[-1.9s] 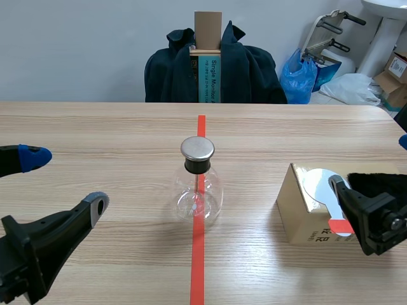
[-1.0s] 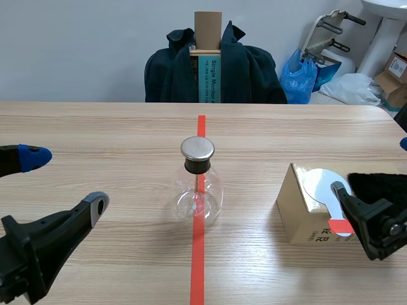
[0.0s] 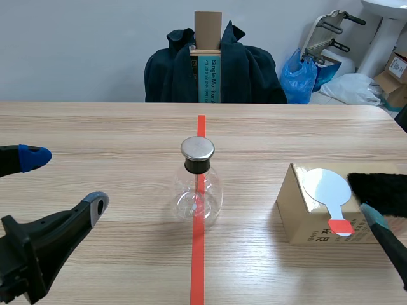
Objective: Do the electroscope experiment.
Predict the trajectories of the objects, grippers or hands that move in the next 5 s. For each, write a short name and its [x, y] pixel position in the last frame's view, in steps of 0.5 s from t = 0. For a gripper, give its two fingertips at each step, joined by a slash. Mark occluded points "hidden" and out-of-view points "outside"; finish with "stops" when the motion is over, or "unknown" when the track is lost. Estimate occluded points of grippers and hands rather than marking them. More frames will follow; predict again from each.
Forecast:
white plastic paddle with red-taped handle: [330, 196] [330, 196] [330, 196] [330, 196] [330, 196] [330, 196] [330, 196] [330, 195] [330, 194] [339, 174] [383, 76]
robot's right gripper: [368, 200]/outside [383, 284]/outside [351, 258]/[402, 210] [328, 265]/[369, 219] [324, 253]/[360, 207] [320, 238]/[359, 191] [324, 237]/[363, 191] [334, 228]/[355, 204] [343, 217]/[343, 216] [347, 212]/[347, 212] [404, 101]/[405, 100]

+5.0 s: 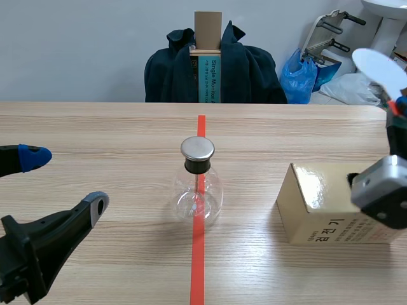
white plastic paddle with red-taped handle: [383, 76] hidden hidden hidden hidden hidden hidden [247, 87] [226, 118] [213, 137] [211, 139]
robot's left gripper: [50, 160]/[101, 194] [50, 160]/[101, 194] [75, 187]/[75, 187] [110, 198]/[110, 198] [154, 215]/[154, 215] [163, 210]/[163, 210] stops
robot's right gripper: [404, 101]/[405, 100] outside outside outside outside outside [309, 52]/[310, 51] [258, 102]/[259, 102] [245, 145]/[245, 144] [229, 160]/[229, 159] [230, 159]/[230, 158]

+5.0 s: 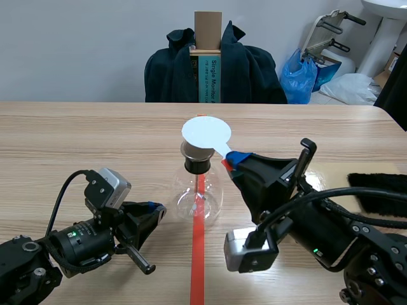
white plastic paddle with red-taped handle: [211, 139] [252, 123] [228, 131] [202, 144] [217, 136] [256, 97] [288, 11] hidden hidden [406, 69] [399, 121]
robot's left gripper: [163, 210]/[163, 210] [163, 209]/[163, 209] [163, 209]/[163, 209] [163, 208]/[163, 208] [163, 206]/[163, 206] [163, 206]/[163, 206] [163, 206]/[163, 206] [163, 206]/[163, 206] [158, 207]/[158, 207] [98, 177]/[128, 205] [65, 182]/[105, 237]
robot's right gripper: [230, 159]/[230, 158] [263, 142]/[263, 141] [244, 150]/[244, 149] [223, 164]/[223, 163] [233, 156]/[234, 155] [263, 134]/[263, 134] outside outside outside outside outside

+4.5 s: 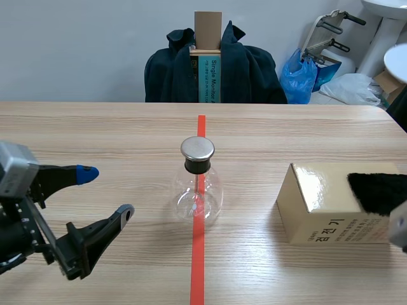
white plastic paddle with red-taped handle: [406, 69] [399, 121] [392, 174] [384, 197] [404, 195] [376, 199] [406, 197] [406, 197] [394, 198] hidden hidden
robot's left gripper: [98, 177]/[128, 205] [65, 182]/[105, 237] [59, 187]/[100, 241] [59, 188]/[100, 243] [61, 193]/[100, 252] [61, 190]/[101, 248] [61, 190]/[101, 248] stops
robot's right gripper: outside outside outside outside outside [396, 227]/[396, 226] outside [405, 225]/[406, 225] [402, 227]/[402, 226] [404, 233]/[405, 232] outside

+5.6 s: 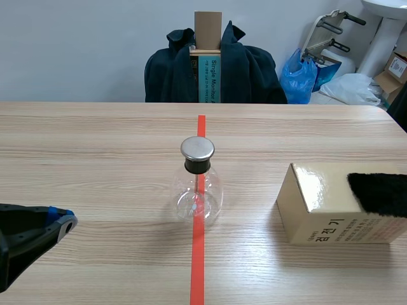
white plastic paddle with red-taped handle: hidden hidden hidden hidden [249, 95] [230, 130] [202, 142] [211, 139] [243, 132] [230, 135] [203, 146]
robot's left gripper: [72, 220]/[72, 220] [99, 214]/[99, 214] [136, 210]/[136, 210] [158, 212]/[158, 212] [163, 207]/[163, 207] stops
robot's right gripper: outside outside outside [302, 37]/[303, 36] [260, 123]/[260, 123] [243, 149]/[243, 149] [219, 163]/[219, 163] [225, 160]/[225, 159] [251, 151]/[251, 150] [241, 156]/[241, 155] [218, 169]/[218, 168]

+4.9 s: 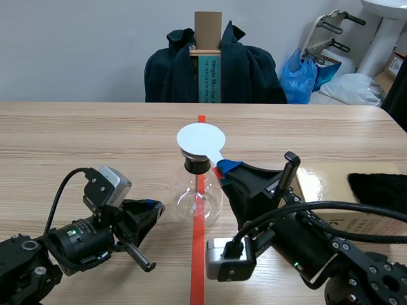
white plastic paddle with red-taped handle: [205, 146] [196, 150] [202, 147] [209, 144] [215, 141] [211, 143] stops
robot's right gripper: [221, 166]/[221, 166] [214, 171]/[214, 170] [239, 157]/[239, 157] [263, 150]/[263, 149] [230, 161]/[230, 161] [225, 164]/[225, 164] stops

